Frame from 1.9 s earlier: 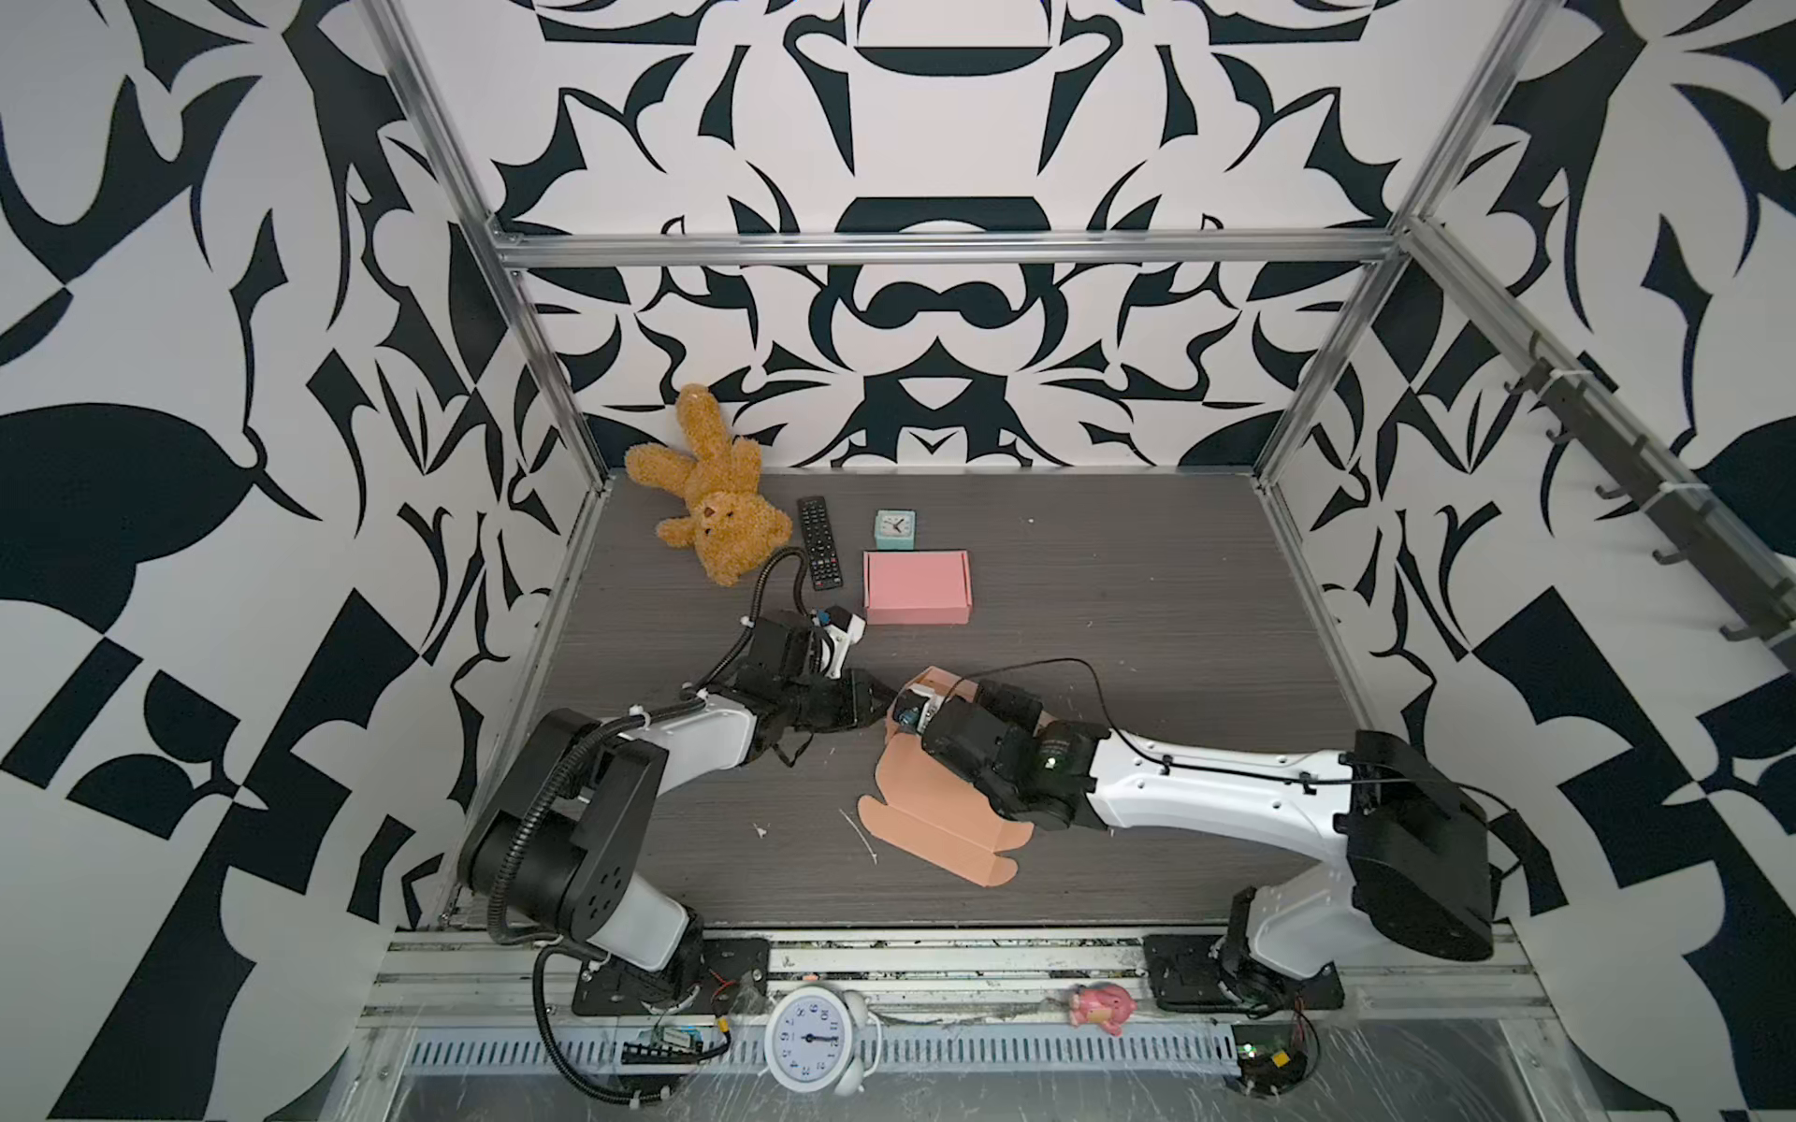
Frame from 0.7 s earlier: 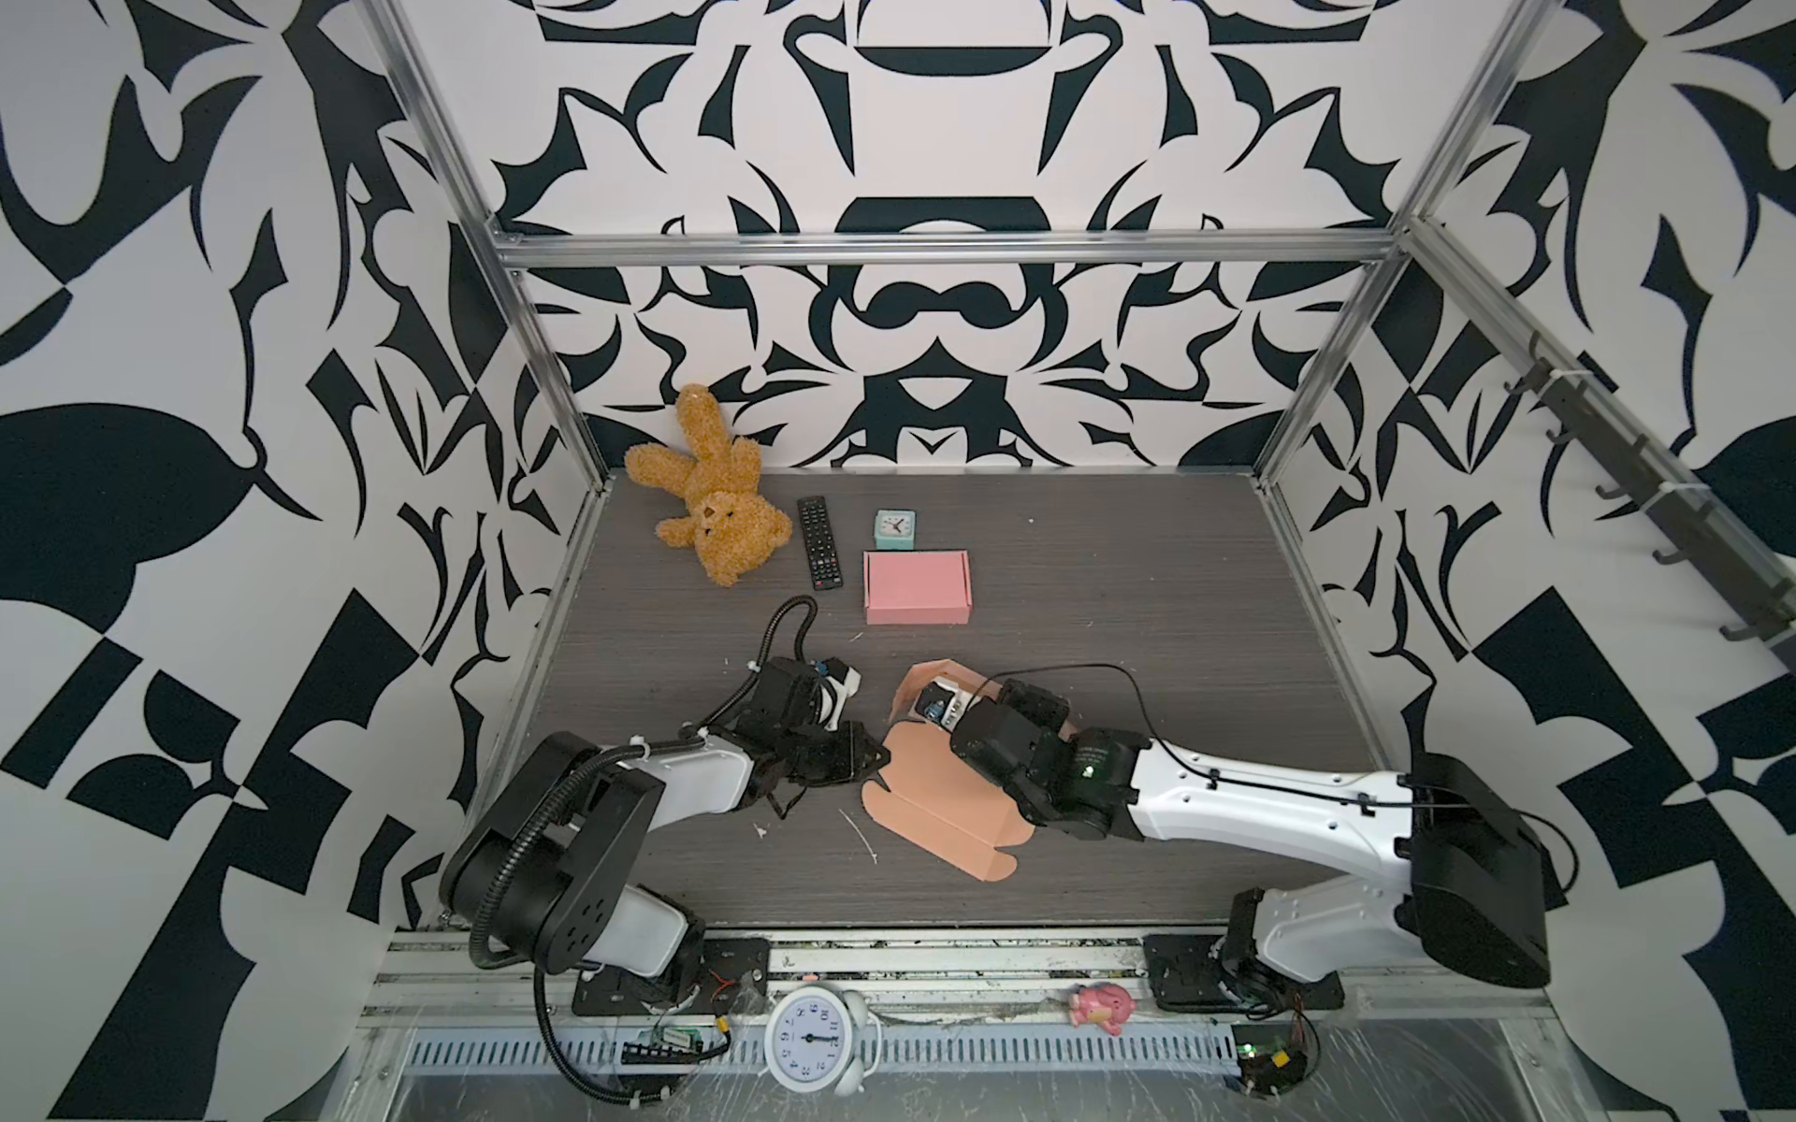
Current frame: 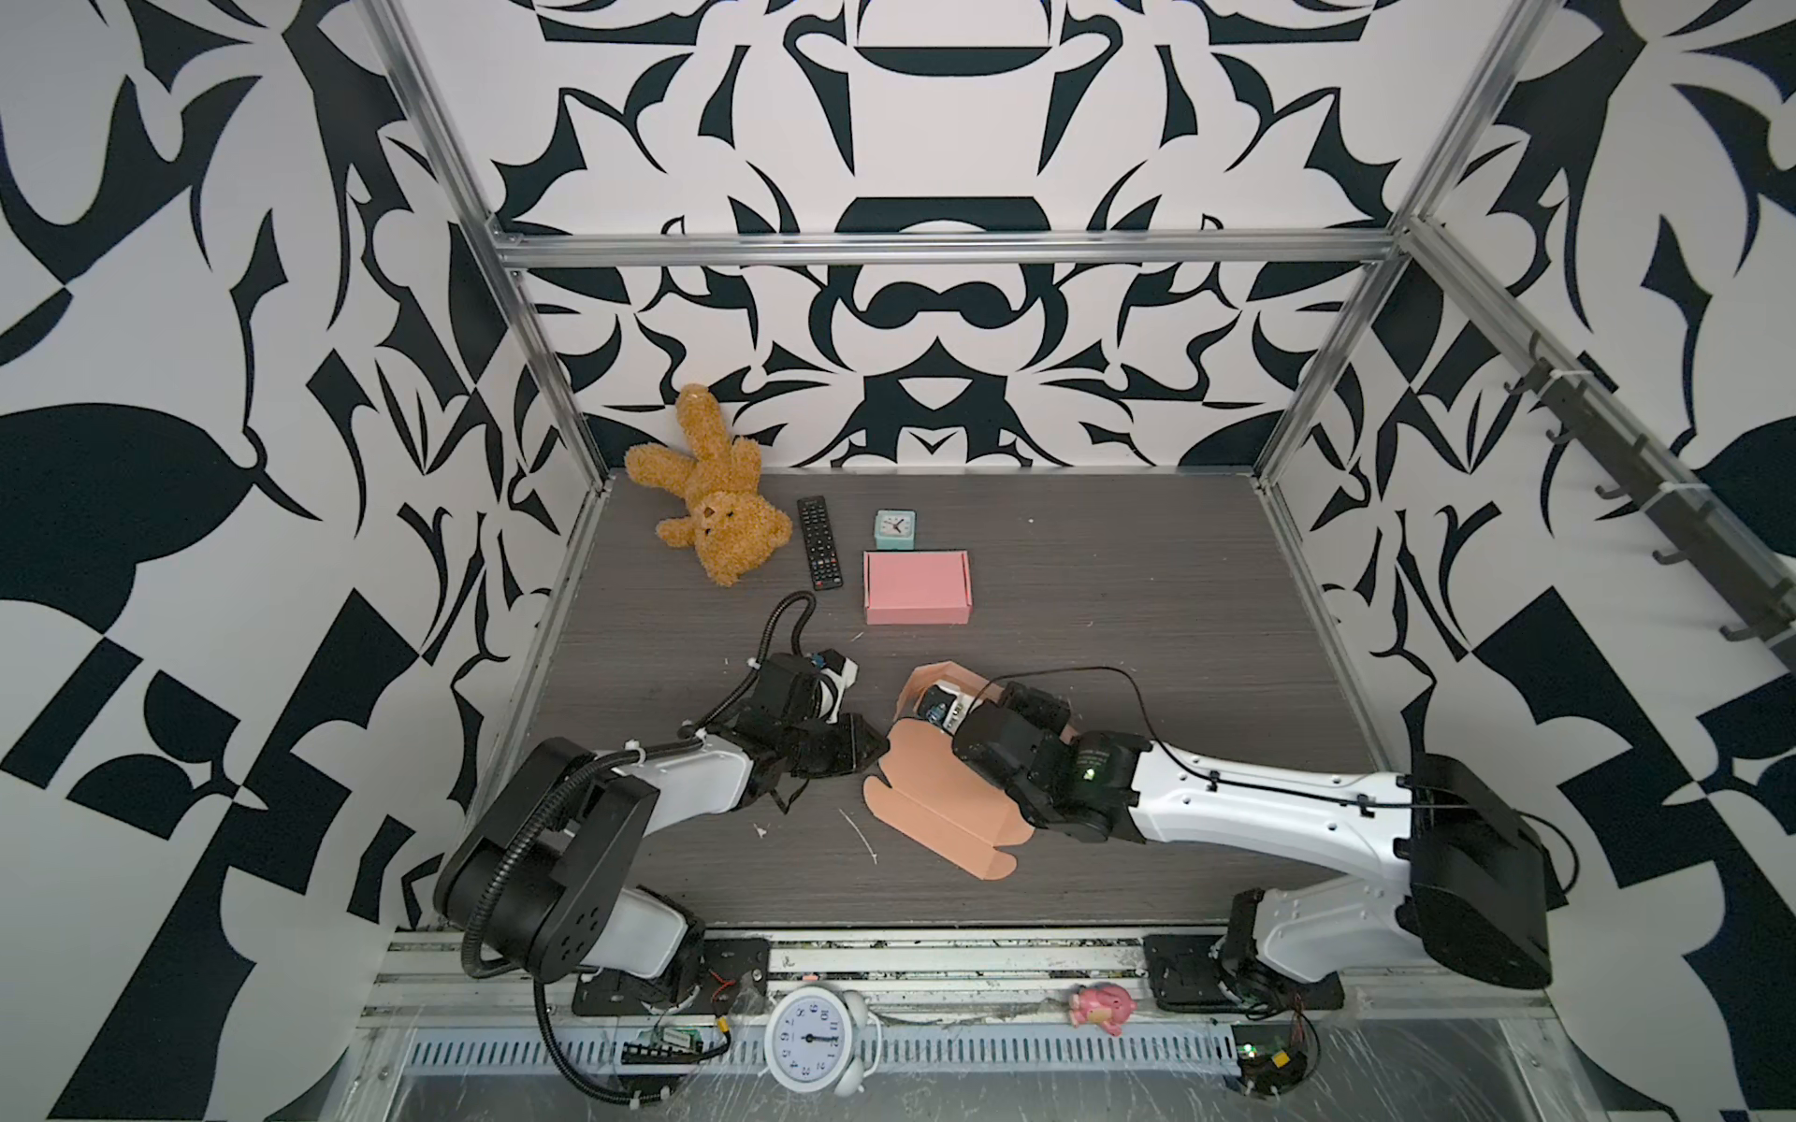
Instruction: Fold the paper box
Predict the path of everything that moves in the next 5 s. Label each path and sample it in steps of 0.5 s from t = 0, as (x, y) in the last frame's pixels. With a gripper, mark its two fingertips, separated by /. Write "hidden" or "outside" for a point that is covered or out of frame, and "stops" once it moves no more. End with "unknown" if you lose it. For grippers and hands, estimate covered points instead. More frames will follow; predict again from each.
robot's left gripper: (879, 747)/(887, 745) (862, 736)/(871, 734) (878, 666)/(886, 664) (904, 684)/(913, 682) (905, 693)/(914, 691) (907, 703)/(915, 701) (911, 705)/(918, 704) (914, 726)/(927, 725) (900, 746)/(917, 747) (897, 741)/(915, 743) (896, 763)/(921, 770)

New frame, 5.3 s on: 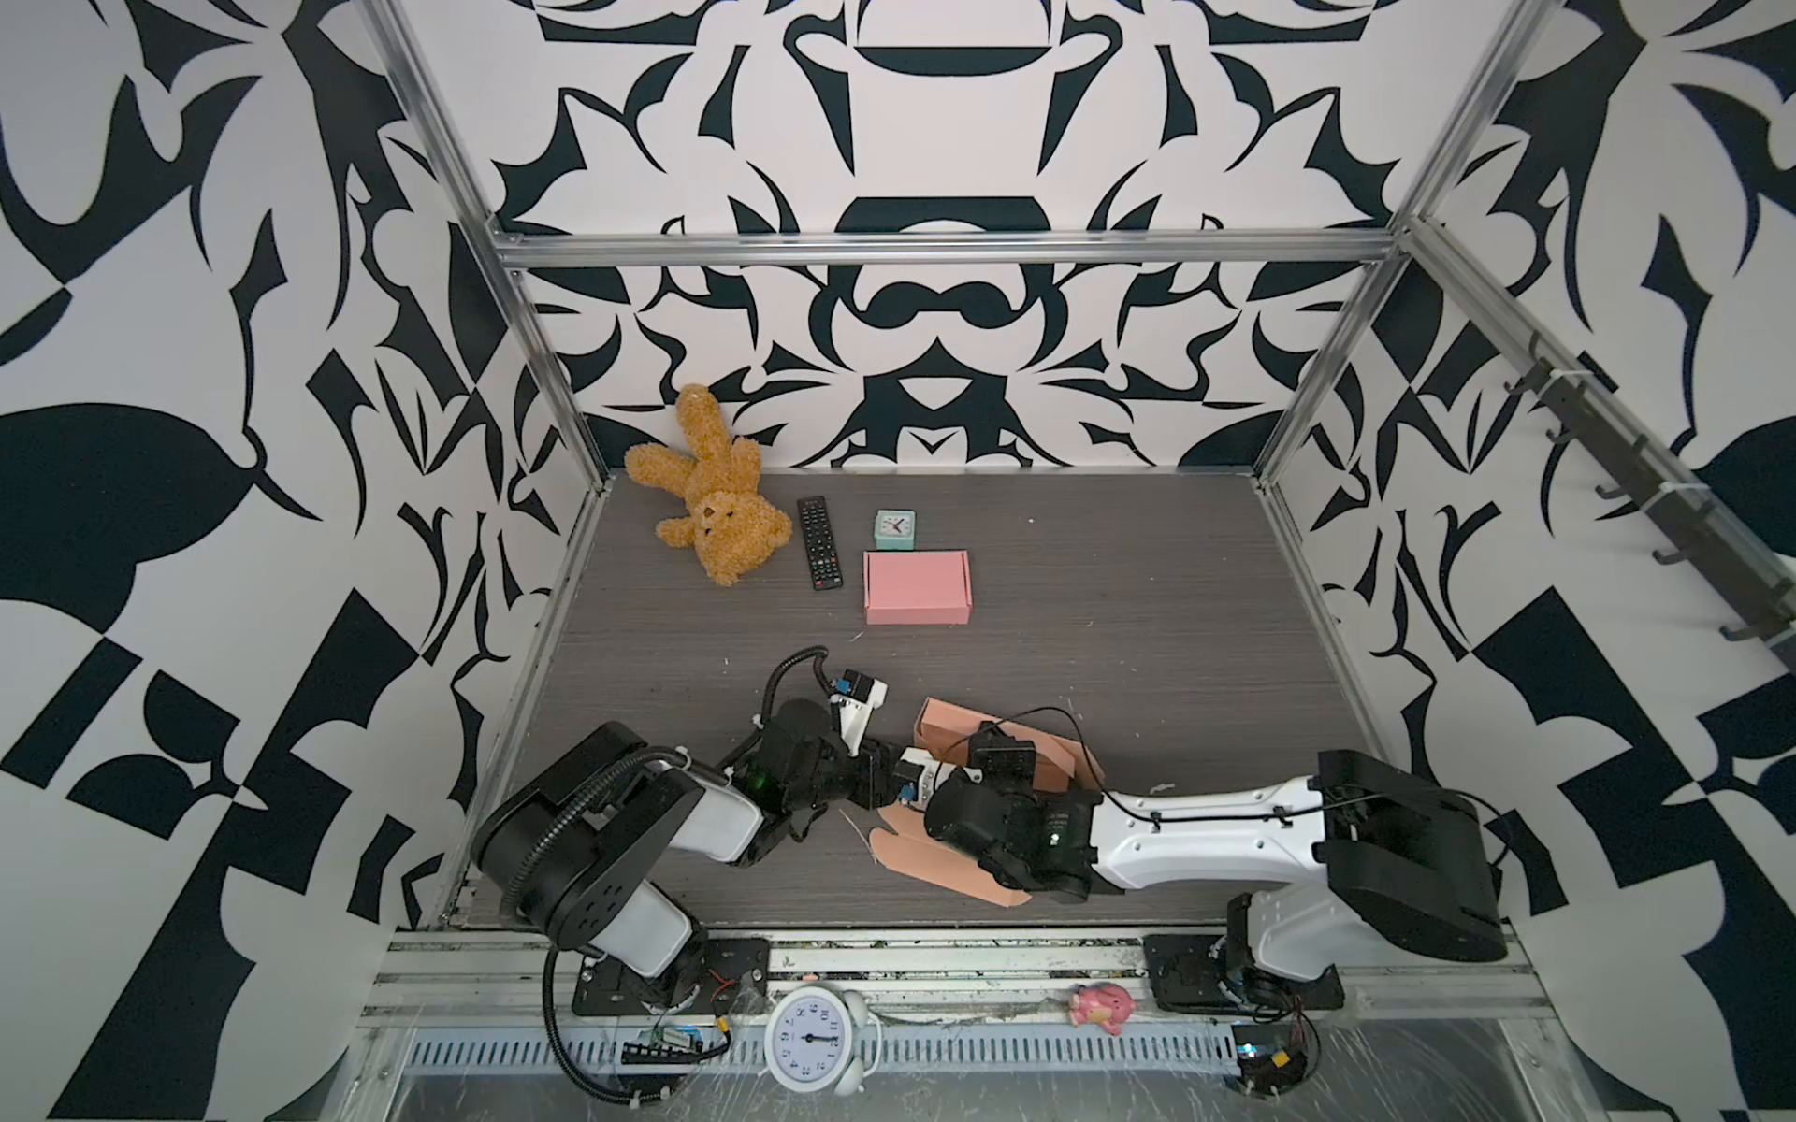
salmon paper box blank: (976, 799) (976, 802) (976, 806) (971, 811) (954, 813) (952, 812) (950, 811) (947, 810) (942, 808) stops
robot's left gripper: (901, 750)/(925, 760) (910, 741)/(935, 755) (913, 737)/(934, 751) (913, 730)/(934, 744) (913, 726)/(926, 734) stops
robot's right gripper: (986, 728)/(986, 727) (986, 732)/(986, 731) (987, 736)/(987, 735) (985, 739)/(985, 738) (975, 759)/(978, 744) (960, 769)/(981, 735) (955, 692)/(984, 678) (941, 714)/(962, 708) (936, 720)/(957, 716) stops

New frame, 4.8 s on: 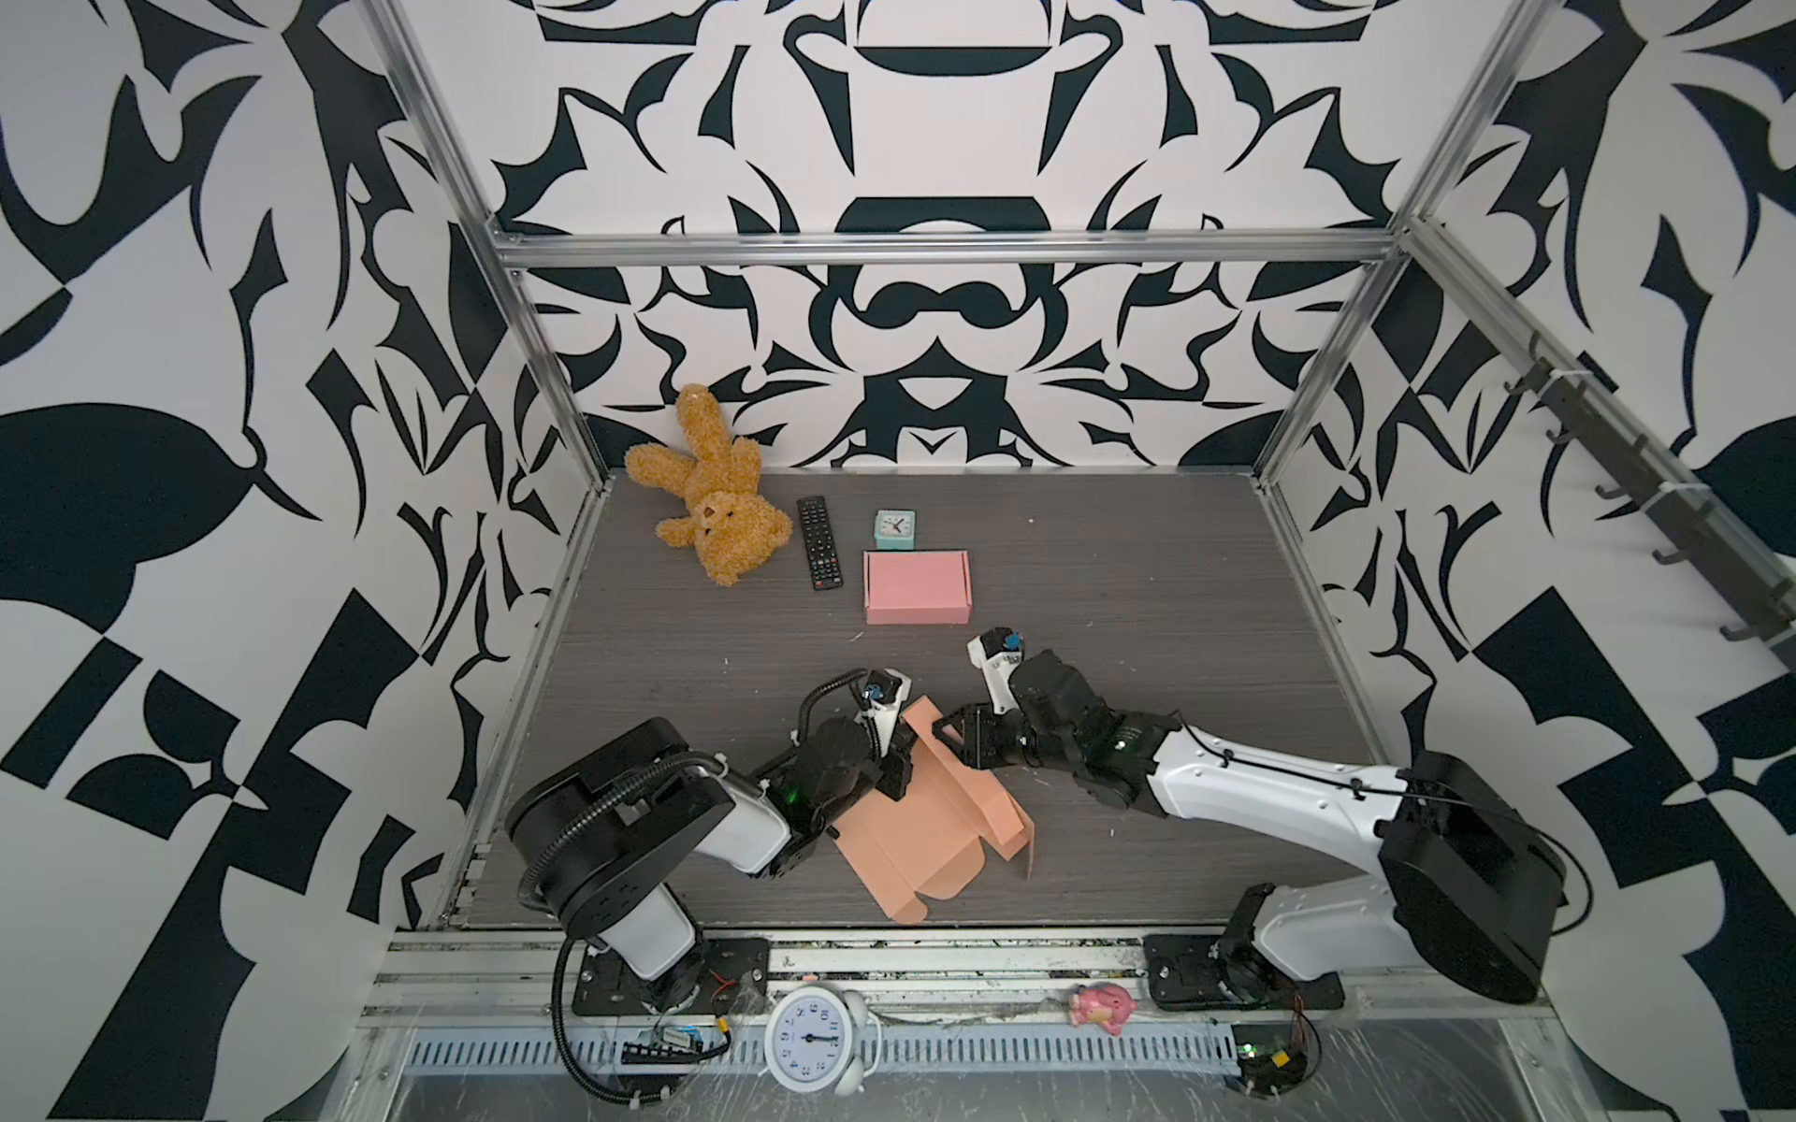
robot's left gripper: (909, 717)/(920, 723) (909, 717)/(924, 726) (913, 716)/(924, 722) (913, 714)/(930, 725) (918, 714)/(928, 721) (913, 704)/(921, 709) (894, 694)/(900, 695) stops
robot's right gripper: (933, 729)/(951, 728) (934, 731)/(952, 730) (939, 728)/(957, 727) (946, 728)/(962, 727) (949, 725)/(965, 725) (987, 708)/(1010, 704) (1046, 688)/(1062, 683) (1052, 694)/(1060, 691) (1016, 697)/(1017, 697) (1014, 702)/(1014, 701) (994, 700)/(995, 700)

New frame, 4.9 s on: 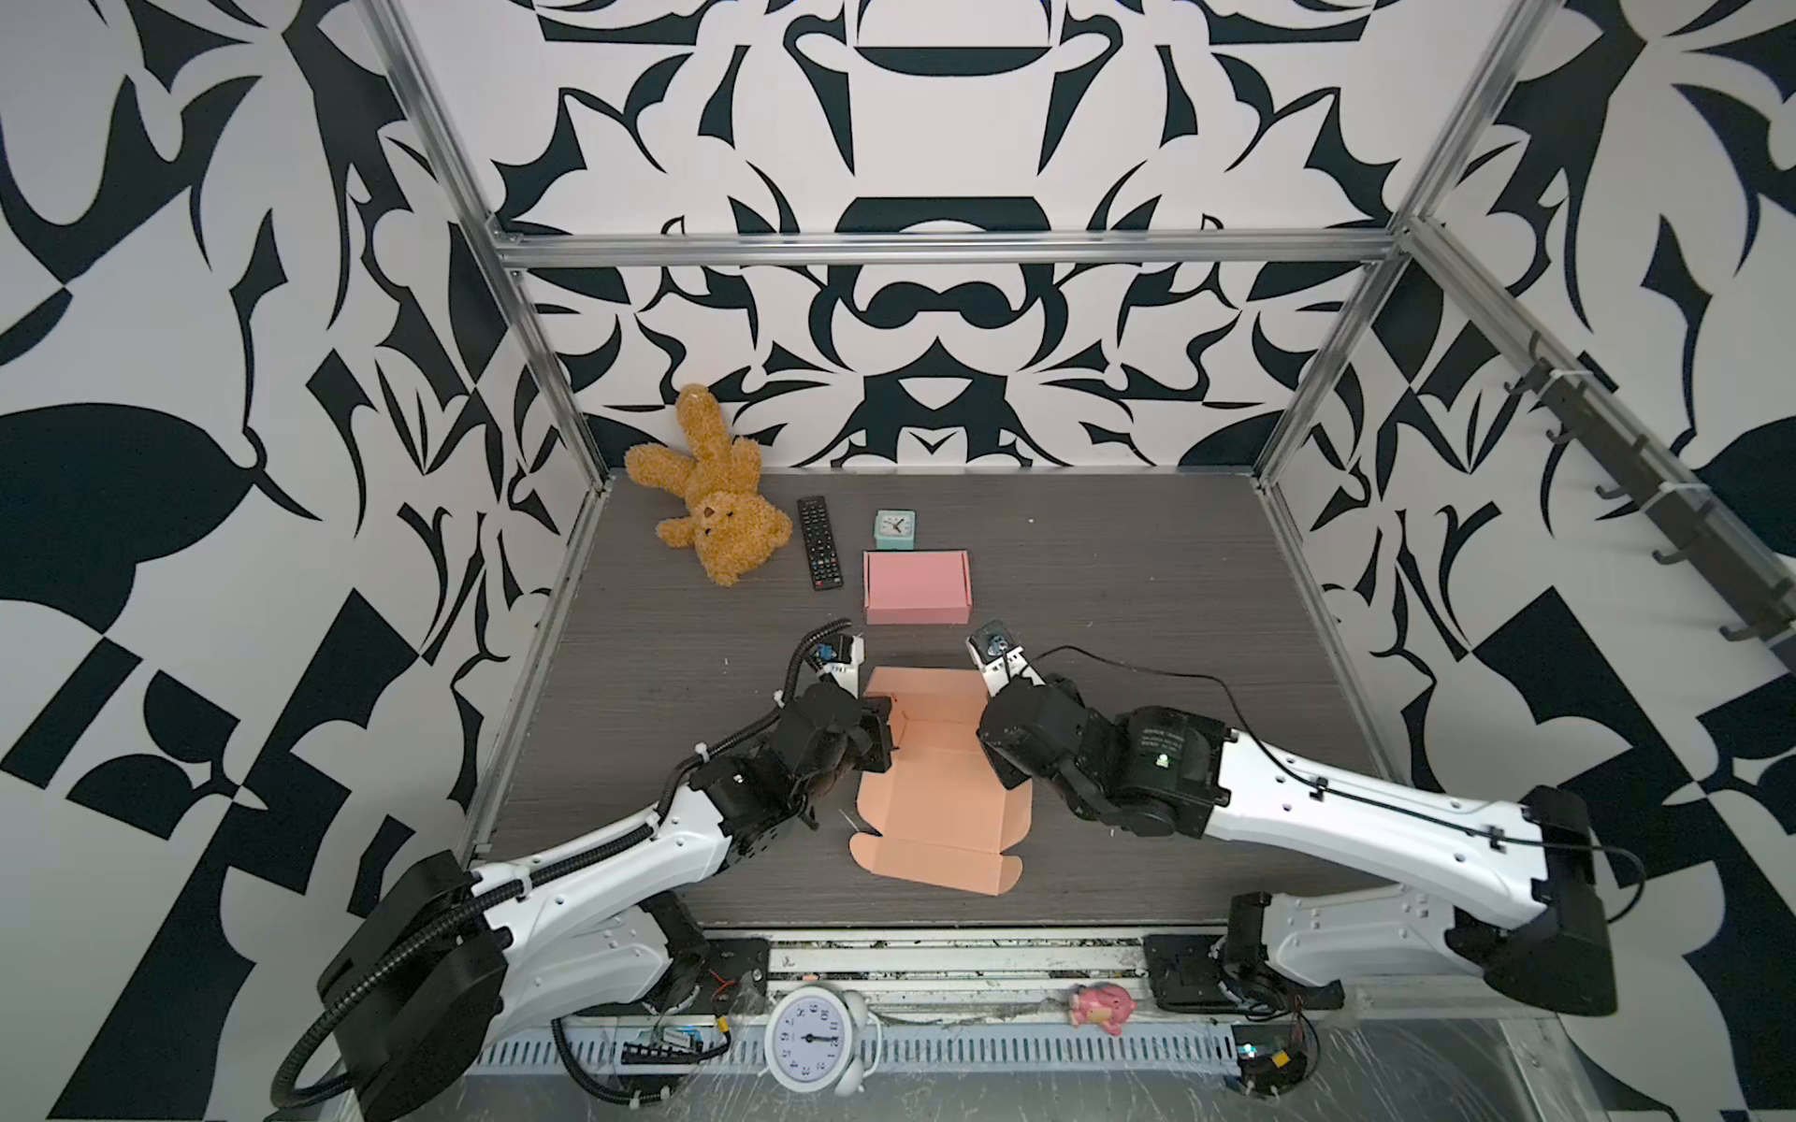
salmon paper box blank: (943, 777) (946, 771) (946, 753) (924, 717) (926, 728) (929, 736) (929, 742) (921, 739) (905, 736) (904, 752) (905, 765)
robot's left gripper: (882, 701)/(887, 702) (883, 699)/(888, 699) (877, 683)/(883, 683) (846, 657)/(852, 657) (855, 665)/(860, 664) (863, 672)/(867, 672) (866, 674)/(870, 674) (861, 675)/(866, 675) (838, 686)/(842, 685) (854, 700)/(857, 700) (862, 711)/(865, 710)
robot's right gripper: (998, 700)/(999, 699) (992, 692)/(992, 692) (1042, 709)/(1042, 708) (1034, 731)/(1035, 731) (1011, 709)/(1011, 709) (1003, 704)/(1003, 704) (992, 711)/(993, 710) (994, 714)/(994, 714) (1014, 745)/(1048, 715) (1041, 705)/(1073, 687) (996, 723)/(1021, 703)

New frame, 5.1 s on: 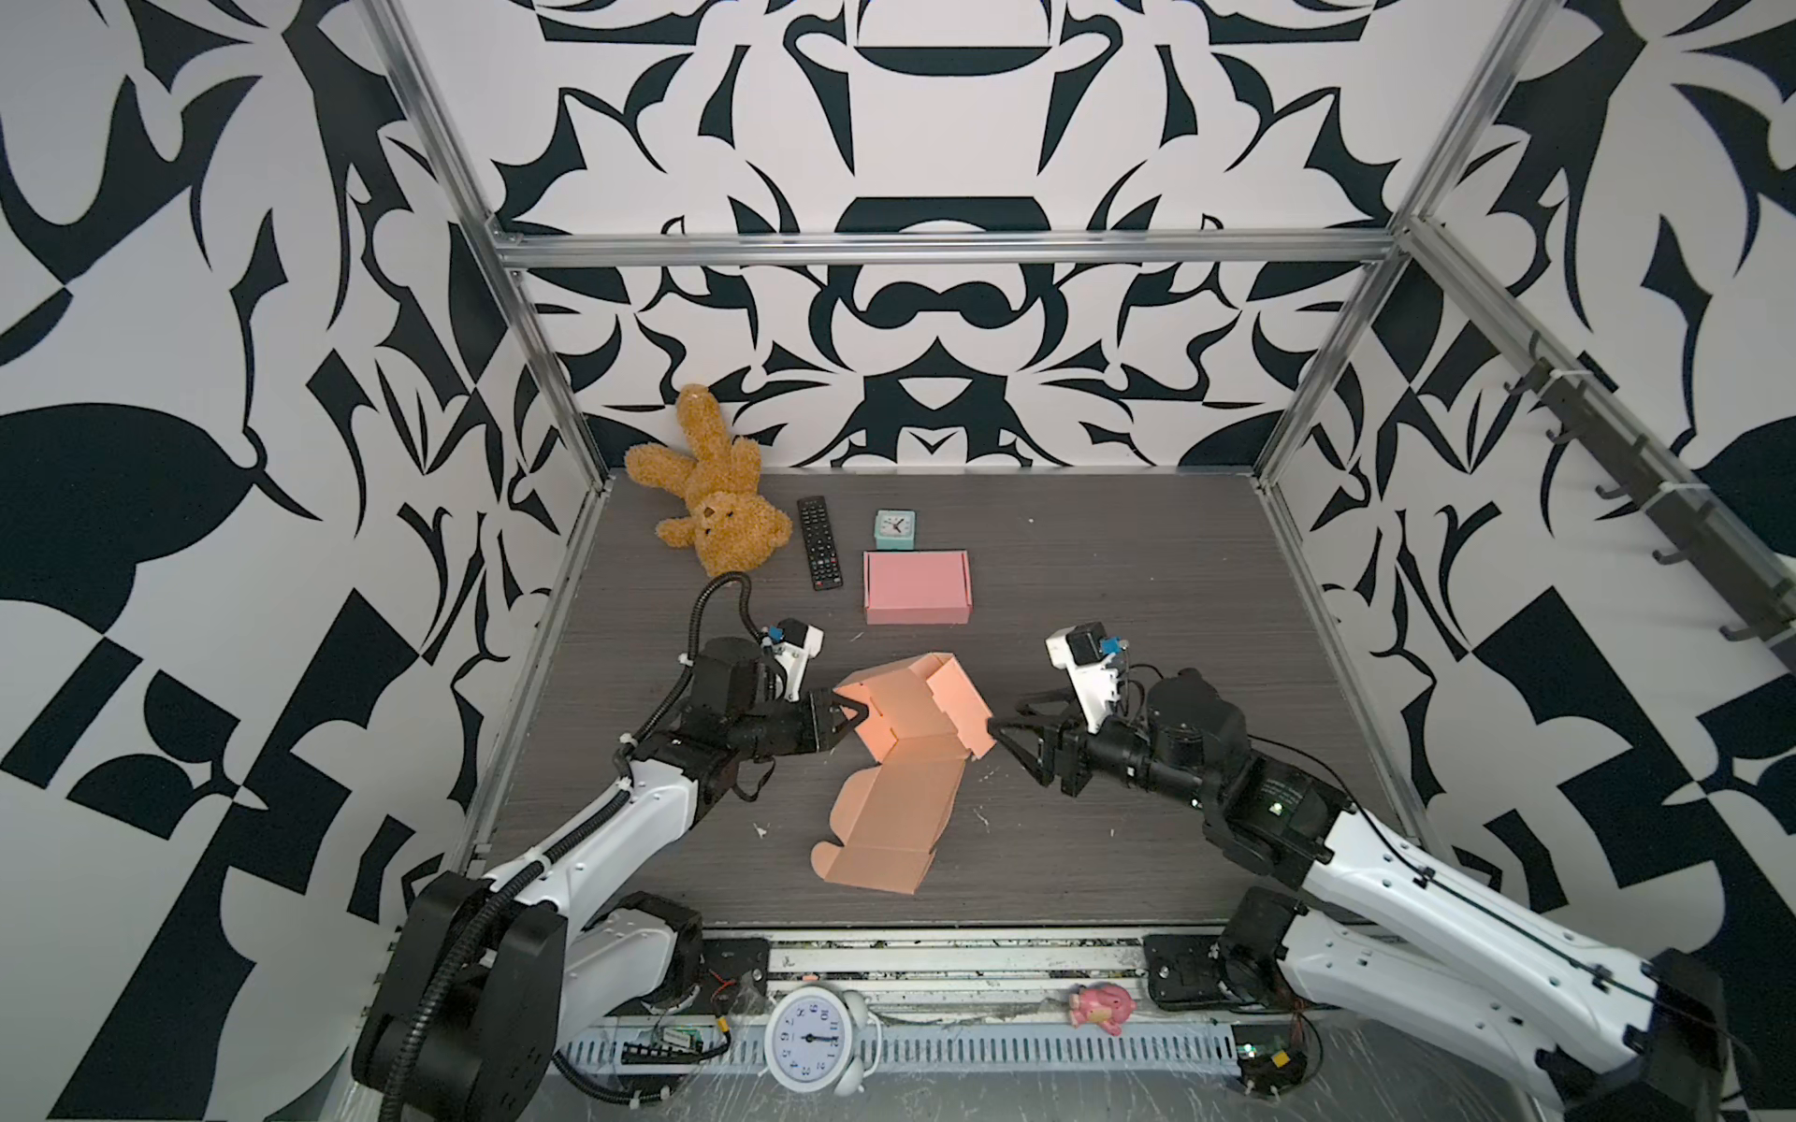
robot's right gripper: (989, 724)/(1013, 703) (980, 709)/(999, 692) (972, 705)/(988, 693) (955, 710)/(970, 699) (934, 703)/(948, 693) (932, 692)/(952, 677) (937, 685)/(961, 666) (942, 674)/(958, 661) (951, 659)/(963, 650) stops

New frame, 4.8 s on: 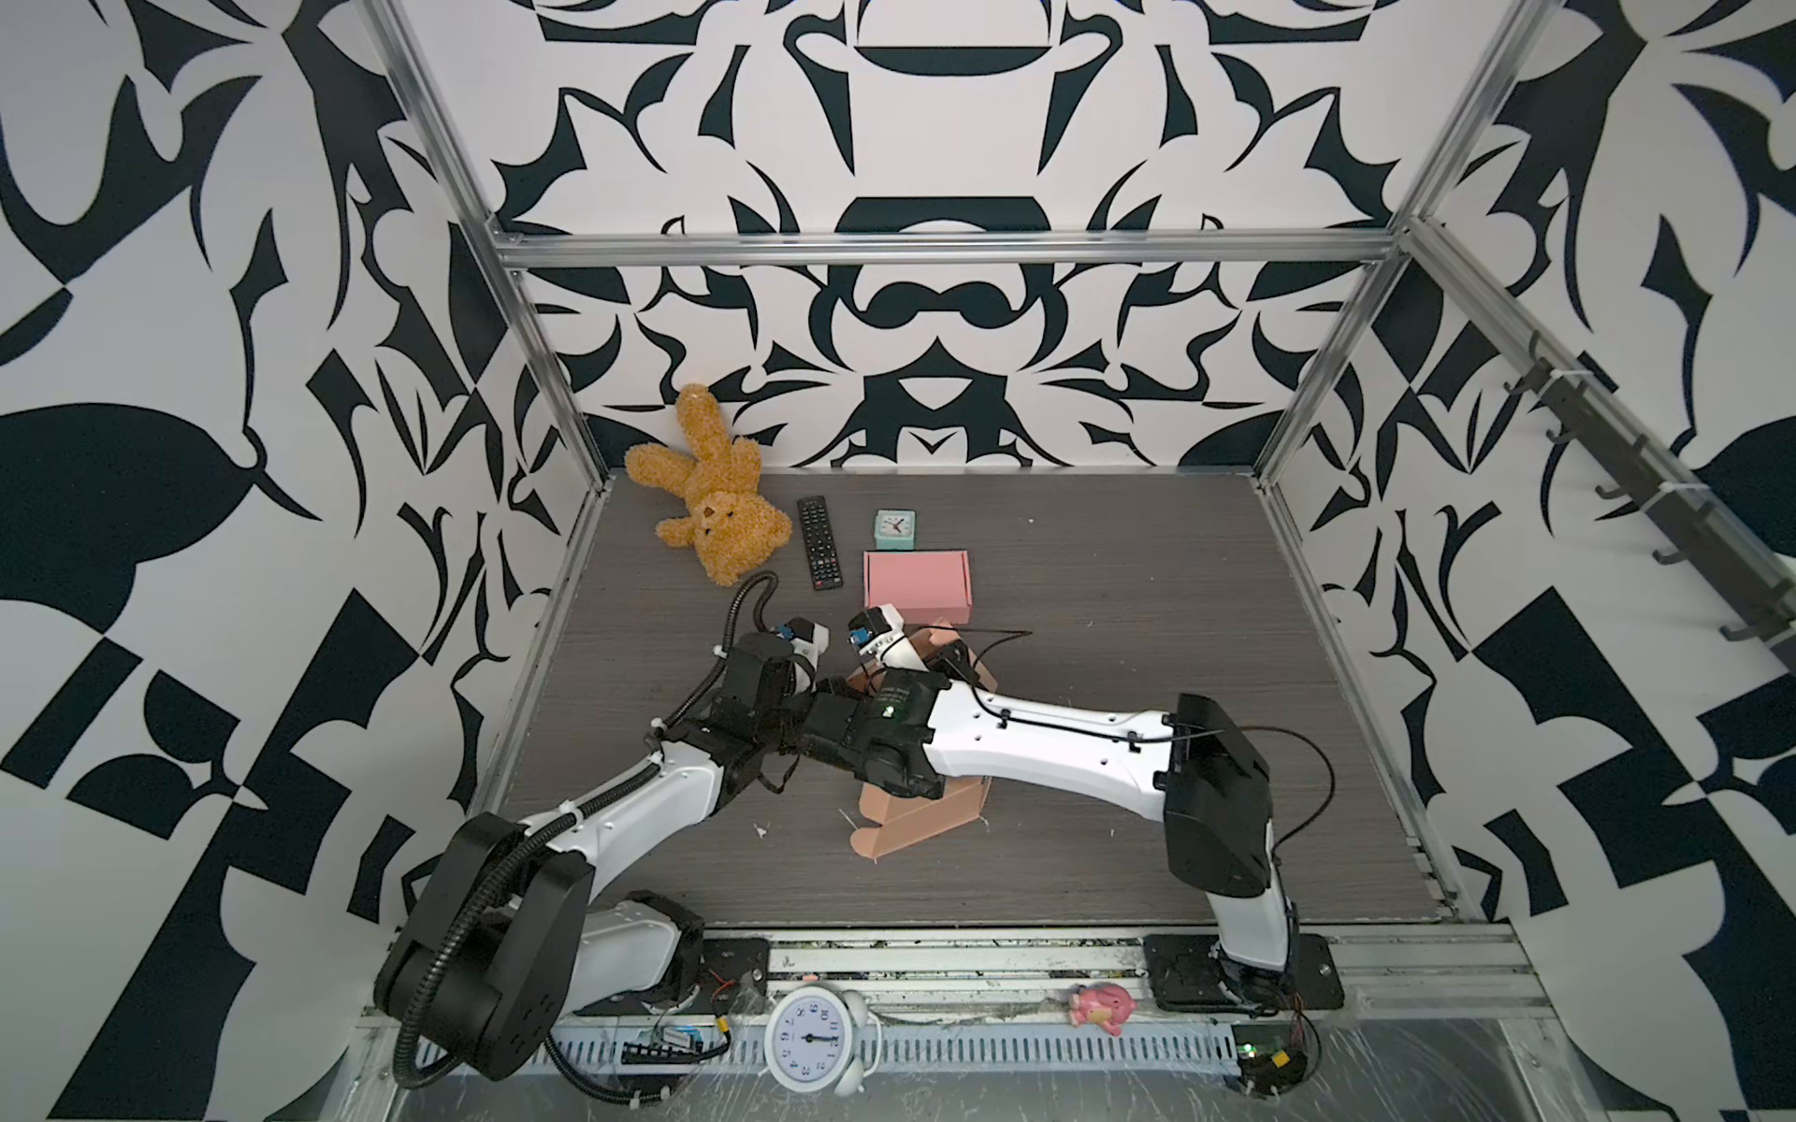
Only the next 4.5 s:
salmon paper box blank: (923, 743) (918, 743) (925, 767) (932, 791) (940, 780) stops
robot's left gripper: (873, 706)/(877, 704) (873, 701)/(877, 700) (869, 699)/(873, 698) (892, 713)/(897, 714) (905, 698)/(910, 700) (909, 700)/(914, 702) (913, 696)/(918, 698) (909, 704)/(920, 709) (897, 718)/(911, 725) (896, 733)/(914, 740)
robot's right gripper: (957, 648)/(961, 645) (932, 670)/(958, 653) (945, 688)/(996, 663) (979, 684)/(1027, 668) (999, 704)/(1044, 693) (1007, 710)/(1049, 702) (1012, 719)/(1053, 713) (1017, 723)/(1056, 718) (1017, 723)/(1059, 717) (999, 704)/(1049, 688)

